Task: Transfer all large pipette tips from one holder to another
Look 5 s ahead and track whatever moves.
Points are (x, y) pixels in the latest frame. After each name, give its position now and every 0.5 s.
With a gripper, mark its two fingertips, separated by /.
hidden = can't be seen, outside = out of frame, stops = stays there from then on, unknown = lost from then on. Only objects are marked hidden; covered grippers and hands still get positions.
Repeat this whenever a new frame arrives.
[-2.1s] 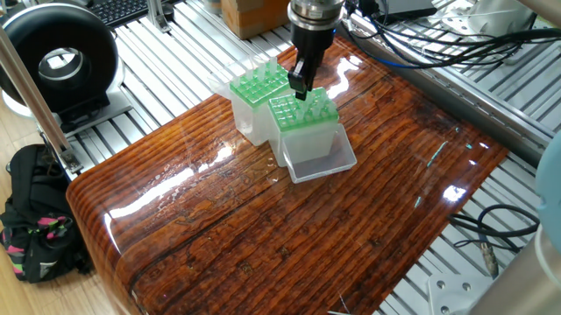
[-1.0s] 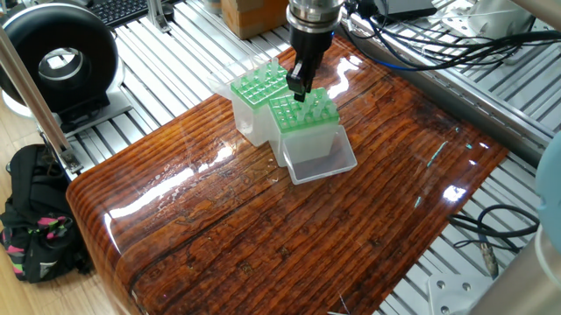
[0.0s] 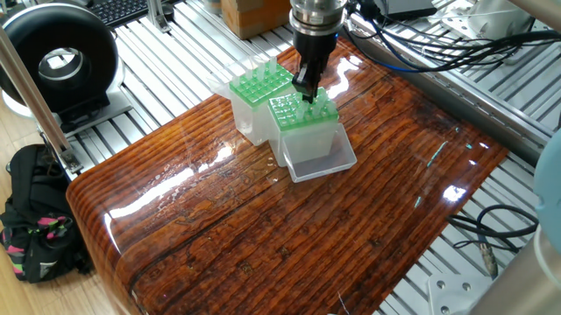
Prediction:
large translucent pipette tip: (304, 118) (304, 118) (304, 118) (304, 118) (304, 118) (305, 112) (307, 96) (307, 96) (302, 54) (273, 40) (256, 39)
gripper: (306, 102)/(310, 96) (308, 100)/(311, 96) (309, 99)/(311, 95) (309, 94)/(311, 90) (307, 83)/(309, 79) (304, 66)/(307, 62) (304, 47)/(307, 44) (304, 33)/(307, 29) (290, 21)/(294, 17) (270, 15)/(273, 12) (257, 15)/(261, 11)

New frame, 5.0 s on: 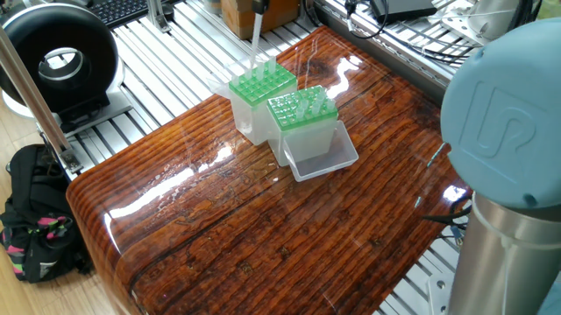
large translucent pipette tip: (256, 39) (256, 39) (256, 39) (249, 45) (249, 45) (249, 45) (251, 53) (251, 53) (251, 53) (251, 53) (249, 94)
gripper: (256, 15)/(260, 11) (249, 17)/(252, 14) (249, 22)/(252, 18) (250, 25)/(253, 22) (250, 27)/(254, 24) (250, 29)/(253, 26) (249, 30)/(253, 27) (249, 32)/(253, 28) (248, 33)/(254, 28) stops

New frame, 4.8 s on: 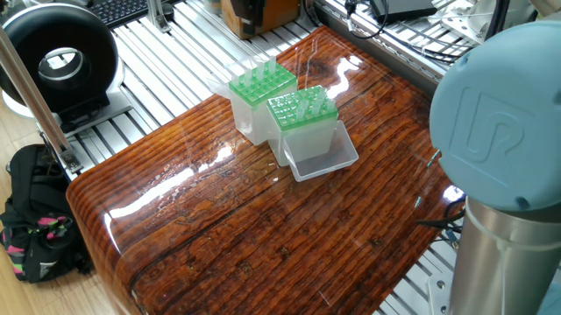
gripper: (247, 35)/(255, 27) (258, 36)/(265, 28) (278, 46)/(284, 38) (299, 56)/(306, 47) (311, 65)/(318, 55) (316, 66)/(323, 56) (320, 63)/(326, 53) (306, 62)/(314, 53) (290, 76)/(298, 67) (286, 81)/(294, 73) (287, 87)/(295, 79)

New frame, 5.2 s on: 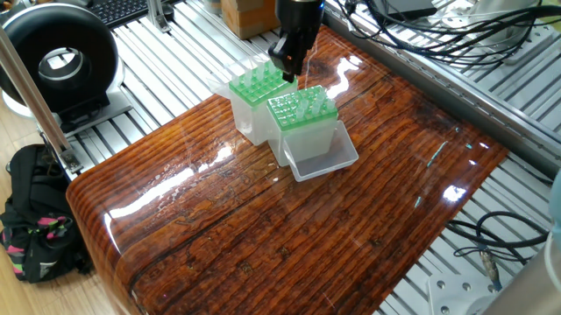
gripper: (288, 88)/(296, 81) (291, 94)/(298, 86) (293, 100)/(300, 92) (297, 104)/(304, 97) (298, 106)/(305, 99) (298, 105)/(305, 98) (298, 104)/(306, 95) (298, 102)/(306, 94) (298, 103)/(306, 94) stops

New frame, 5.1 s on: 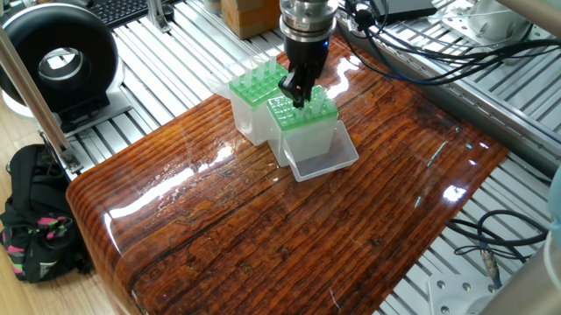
large translucent pipette tip: (299, 128) (299, 128) (299, 128) (299, 128) (299, 128) (299, 127) (300, 126) (301, 121) (307, 102) (308, 94) (309, 91)
gripper: (297, 108)/(305, 100) (299, 110)/(306, 103) (301, 109)/(306, 104) (302, 108)/(305, 104) (302, 105)/(306, 102) (304, 101)/(307, 97) (306, 94)/(309, 91) (307, 86)/(310, 83) (308, 78)/(311, 75) (310, 70)/(313, 66) (312, 58)/(316, 54)

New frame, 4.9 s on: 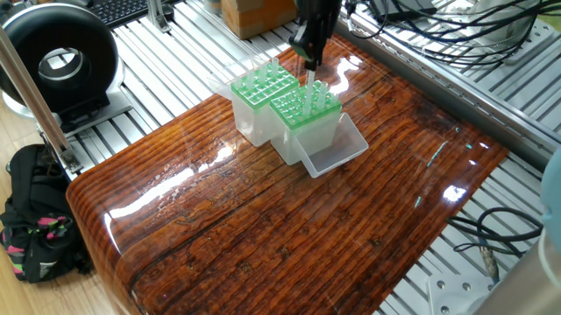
large translucent pipette tip: (309, 91) (308, 79) (307, 48) (307, 48) (307, 48) (307, 48) (296, 26) (296, 26) (293, 32) (289, 44) (290, 47)
gripper: (310, 70)/(313, 66) (312, 58)/(316, 54) (314, 41)/(317, 38) (308, 19)/(311, 16) (302, 3)/outside (300, 1)/outside (296, 5)/(299, 2) (291, 11)/(293, 7) (289, 17)/(291, 13) (289, 21)/(291, 17) (291, 23)/(293, 19)

